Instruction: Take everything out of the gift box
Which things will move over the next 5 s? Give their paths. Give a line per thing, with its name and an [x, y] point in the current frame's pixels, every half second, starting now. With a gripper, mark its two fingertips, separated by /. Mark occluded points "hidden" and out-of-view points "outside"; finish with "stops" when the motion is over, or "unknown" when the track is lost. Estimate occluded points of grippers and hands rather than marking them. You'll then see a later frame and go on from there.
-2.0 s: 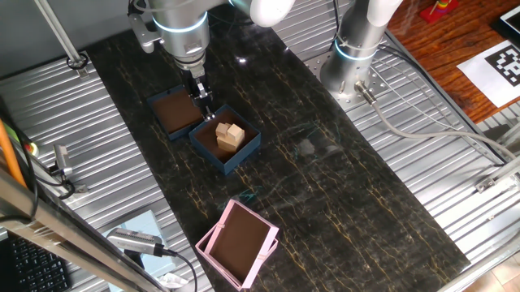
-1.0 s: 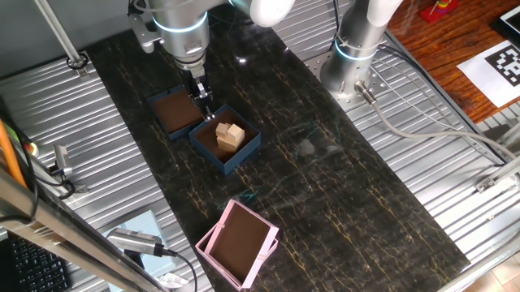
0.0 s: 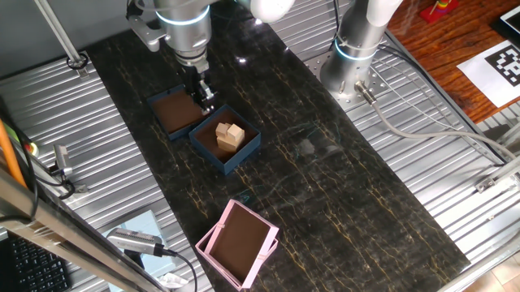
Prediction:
gripper: [206, 114]/[194, 101] [202, 113]/[201, 112] [208, 122]/[207, 121] [222, 125]/[215, 120] [226, 133]/[213, 122] [227, 140]/[214, 127] [228, 141]/[215, 129] [229, 141]/[214, 130] [228, 140]/[215, 131] [226, 139]/[216, 132] [223, 136]/[216, 131]

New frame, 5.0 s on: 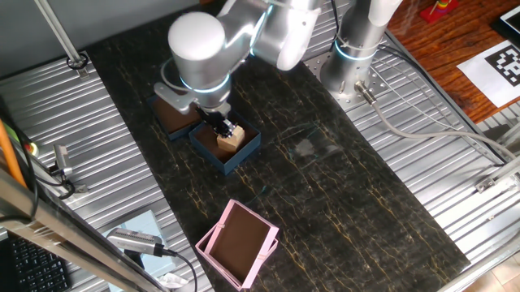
small wooden cube: hidden hidden hidden hidden [197, 179] [196, 185] [193, 192] stops
gripper: [223, 136]/[215, 130] [210, 141]/[203, 135] [200, 158]/[194, 151] [195, 169]/[189, 162] [194, 171]/[187, 164] [198, 167]/[189, 158] [217, 143]/[207, 134] [221, 139]/[212, 131] [223, 140]/[210, 128] [216, 141]/[206, 133] [219, 142]/[206, 129]

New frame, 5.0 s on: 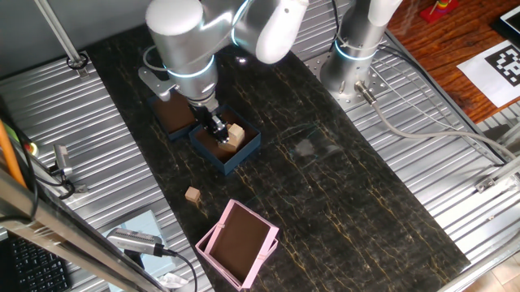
small pale wooden block: [235, 133] hidden [235, 133] [235, 133] hidden hidden hidden hidden [190, 160] stops
gripper: [219, 142]/[205, 129] [234, 140]/[220, 128] [240, 137]/[225, 125] [238, 136]/[227, 127] [220, 140]/[214, 134] [194, 158]/[187, 152] [196, 159]/[189, 154] [195, 160]/[189, 155] [195, 161]/[188, 156] [195, 161]/[188, 155] [200, 152]/[190, 144]

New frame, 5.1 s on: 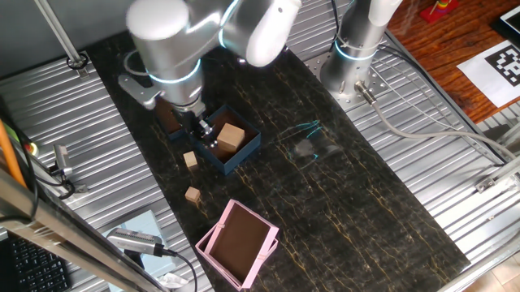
large wooden cube: [231, 138] [231, 138] [231, 138] [231, 138] [231, 138] [230, 138] [229, 138] [228, 138] [209, 140] [189, 152] [193, 157]
gripper: [205, 145]/[193, 135] [212, 147]/[195, 136] [221, 140]/[204, 131] [230, 137]/[212, 130] [236, 141]/[217, 134] [241, 143]/[217, 134] [242, 144]/[218, 136] [236, 140]/[218, 132] [214, 142]/[196, 134] [196, 158]/[177, 149] [200, 162]/[182, 153]

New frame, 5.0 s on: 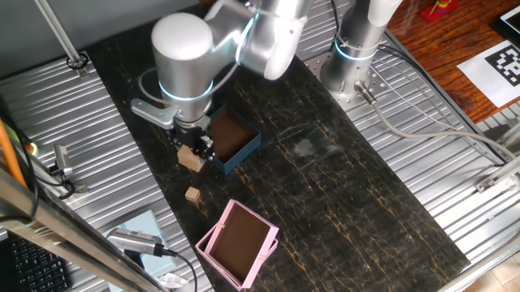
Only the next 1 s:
large wooden cube: [193, 157] [196, 168] [215, 176]

